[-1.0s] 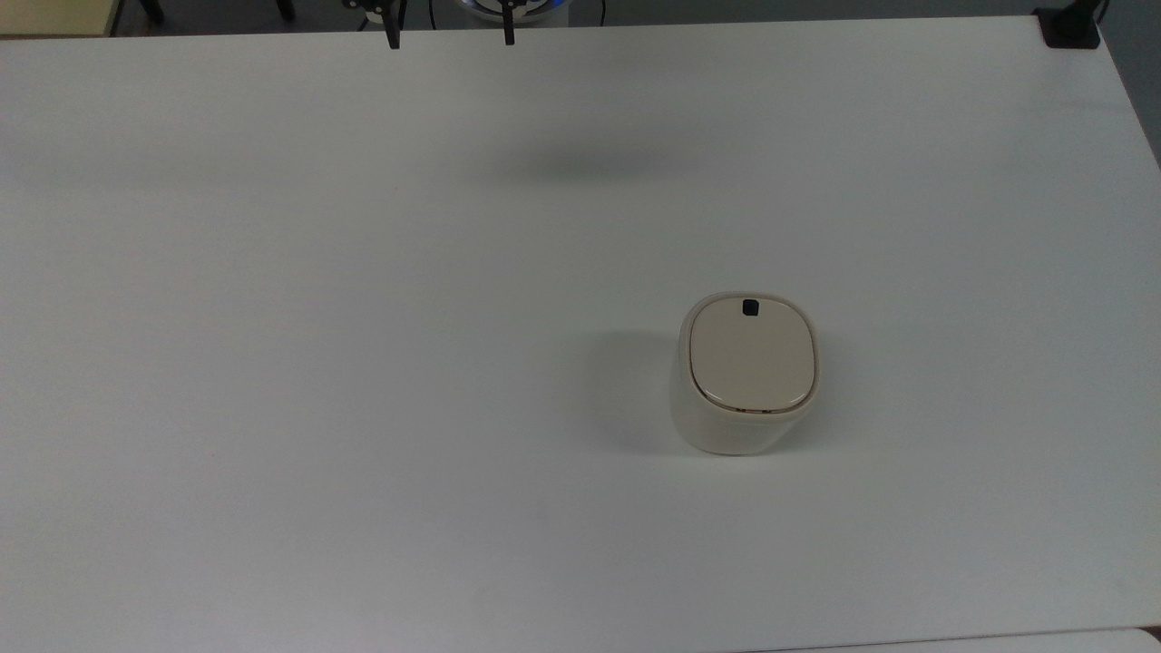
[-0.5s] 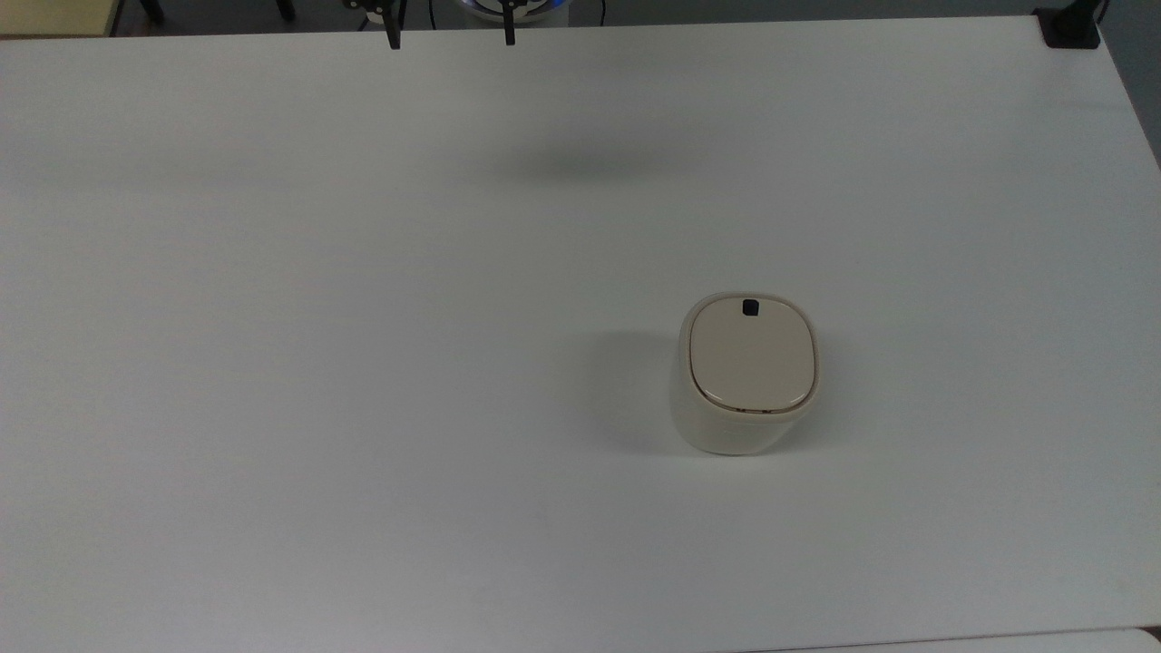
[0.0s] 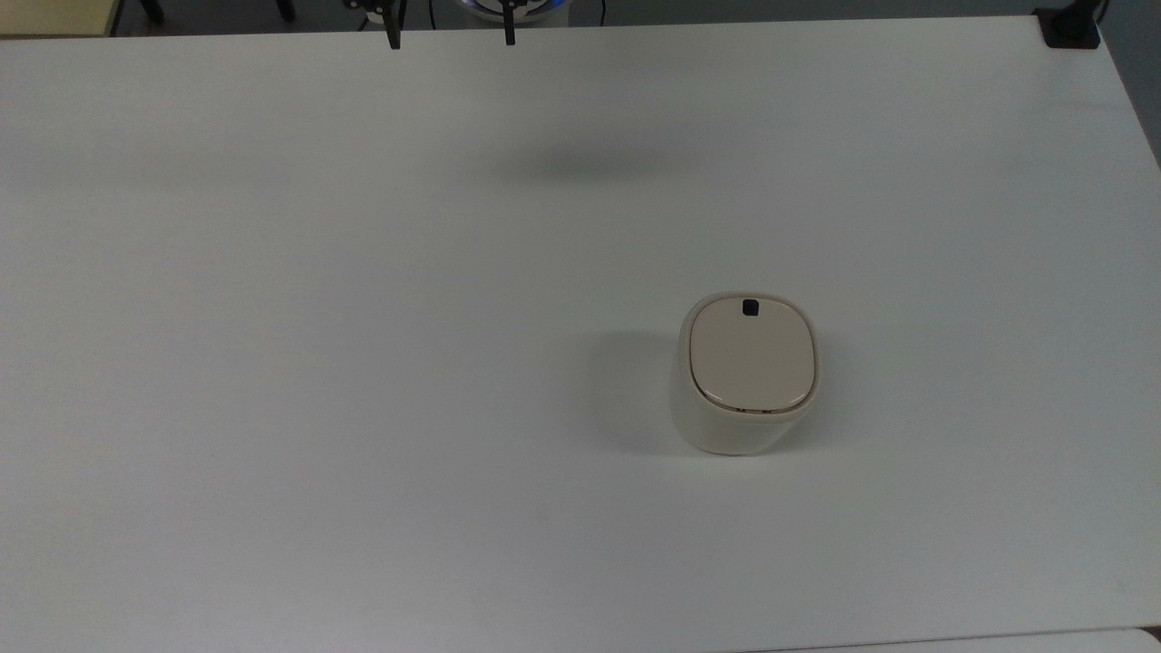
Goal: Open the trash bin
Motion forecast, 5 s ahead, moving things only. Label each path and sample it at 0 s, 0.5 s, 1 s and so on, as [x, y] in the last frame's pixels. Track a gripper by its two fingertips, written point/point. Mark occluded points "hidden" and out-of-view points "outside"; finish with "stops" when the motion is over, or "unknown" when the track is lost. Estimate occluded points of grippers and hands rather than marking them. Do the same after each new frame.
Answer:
beige trash bin lid: [753, 354] [753, 354] [753, 354] [753, 354] [753, 354] [753, 354] [755, 355] [761, 354] [771, 372] stops
gripper: [402, 47]/[506, 44] [416, 55]/[519, 50] [542, 117]/[635, 116] [686, 229]/[696, 230] [732, 281]/[733, 281] [749, 300]/[750, 300] [742, 320]/[742, 320] [733, 299]/[733, 299] [635, 170]/[638, 171] [515, 45]/[524, 46] [410, 18]/[489, 22]

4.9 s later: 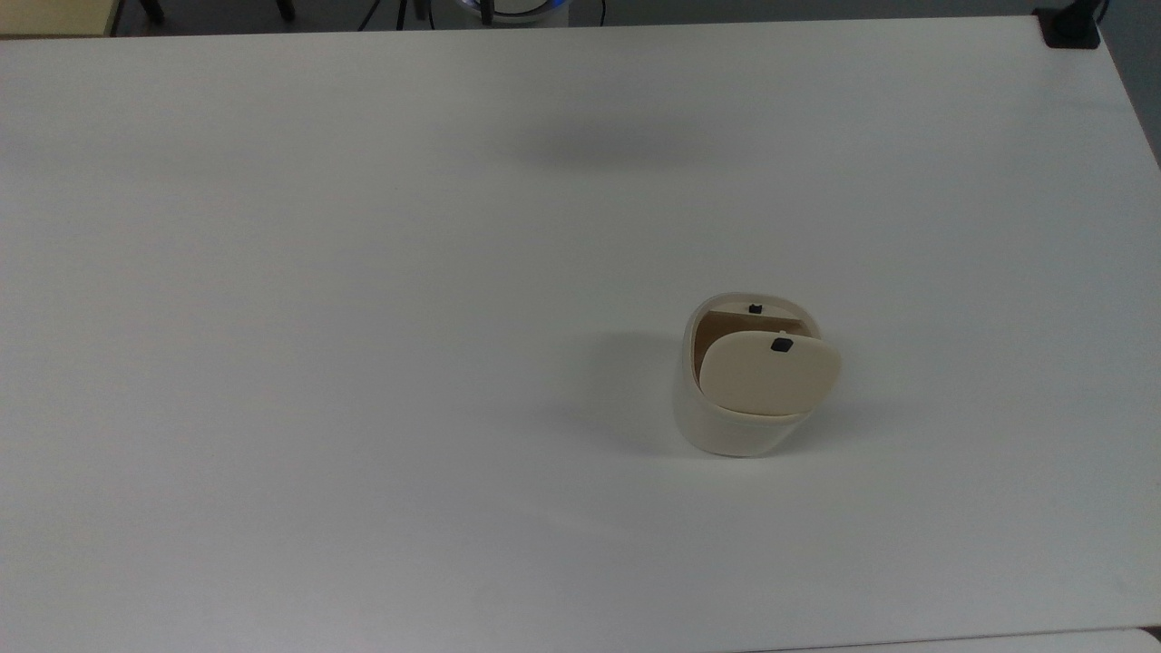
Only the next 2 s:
gripper: [429, 20]/[485, 24] [388, 32]/[495, 32] [374, 36]/[480, 37] stops

